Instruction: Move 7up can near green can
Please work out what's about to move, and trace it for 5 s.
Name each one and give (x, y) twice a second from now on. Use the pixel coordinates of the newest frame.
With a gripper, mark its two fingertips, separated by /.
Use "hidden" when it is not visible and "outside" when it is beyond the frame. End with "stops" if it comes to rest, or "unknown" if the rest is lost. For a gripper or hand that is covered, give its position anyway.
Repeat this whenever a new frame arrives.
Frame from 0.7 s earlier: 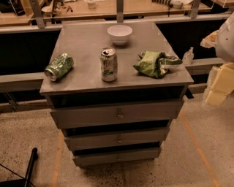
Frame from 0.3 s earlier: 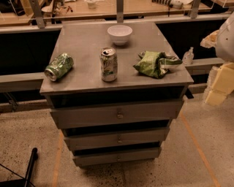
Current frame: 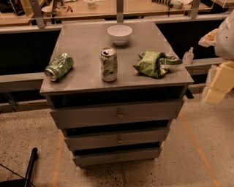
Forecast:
silver and green 7up can: (109, 65) (109, 65) (109, 65) (109, 65) (109, 65) (109, 65) (109, 65) (109, 65) (109, 64) (105, 58) (95, 43)
robot gripper: (207, 106)/(205, 92) (178, 79)/(178, 68) (159, 59)/(160, 49) (144, 49)/(146, 40) (129, 52)/(131, 42) (113, 58)/(116, 47) (106, 65)/(110, 53) (103, 69)/(107, 57) (102, 68)/(105, 59) (99, 61)/(100, 55) (88, 47)/(90, 41)

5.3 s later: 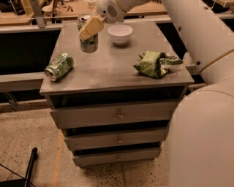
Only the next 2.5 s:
silver and green 7up can: (88, 34) (84, 43) (79, 51) (76, 58) (76, 60) (76, 61)
robot gripper: (81, 38)/(83, 32) (77, 46)/(79, 40) (72, 55)/(75, 49) (68, 61)/(72, 55) (68, 64)/(72, 55) (68, 68)/(73, 55)

